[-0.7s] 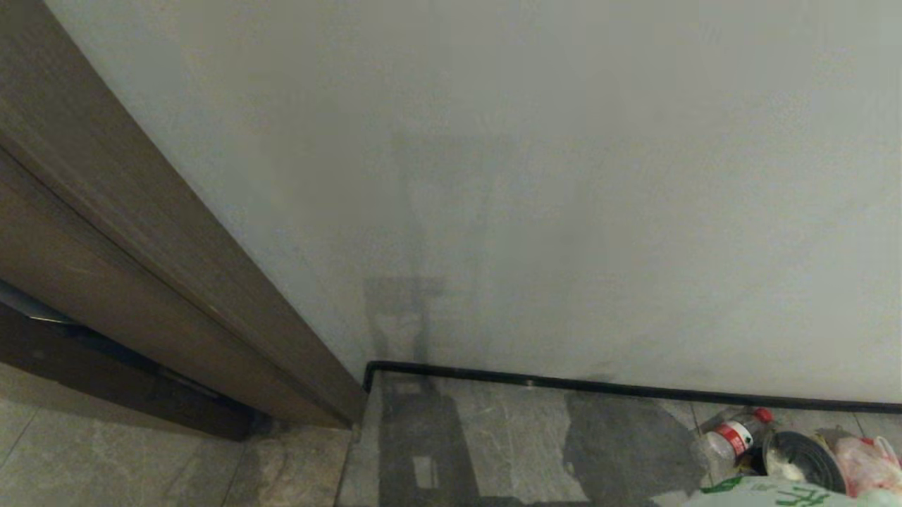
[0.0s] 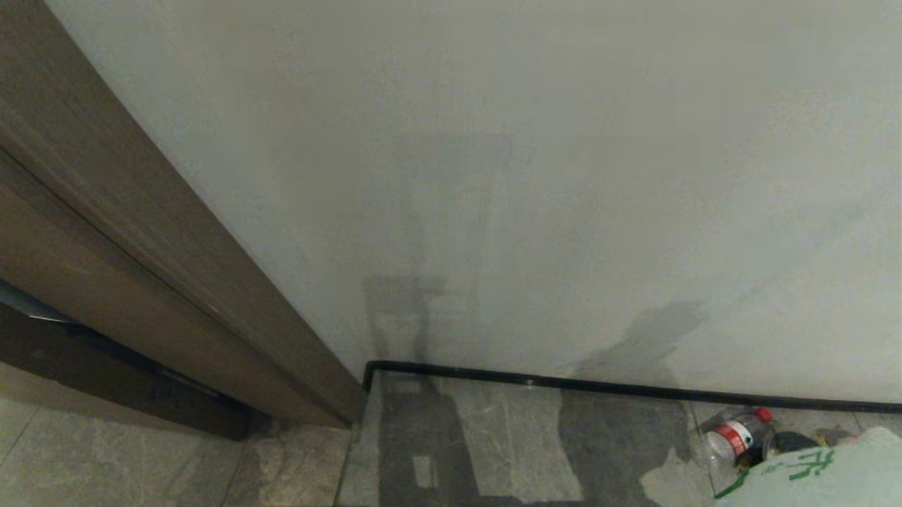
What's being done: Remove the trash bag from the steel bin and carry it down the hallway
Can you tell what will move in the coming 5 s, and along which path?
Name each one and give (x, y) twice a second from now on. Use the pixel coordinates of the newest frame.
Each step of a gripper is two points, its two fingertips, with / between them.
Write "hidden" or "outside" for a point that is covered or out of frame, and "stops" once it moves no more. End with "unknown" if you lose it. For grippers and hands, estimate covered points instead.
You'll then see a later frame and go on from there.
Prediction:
white plastic trash bag with green print: (825, 490) (782, 482) (740, 474) (665, 456) (630, 444) (629, 442) (629, 442) (628, 445) (627, 451) (625, 457) (623, 468)
robot's right gripper: outside (853, 406)/(855, 406) (788, 410)/(790, 409) (753, 427)/(796, 409) (744, 431)/(808, 406) (834, 384)/(881, 388) outside outside stops

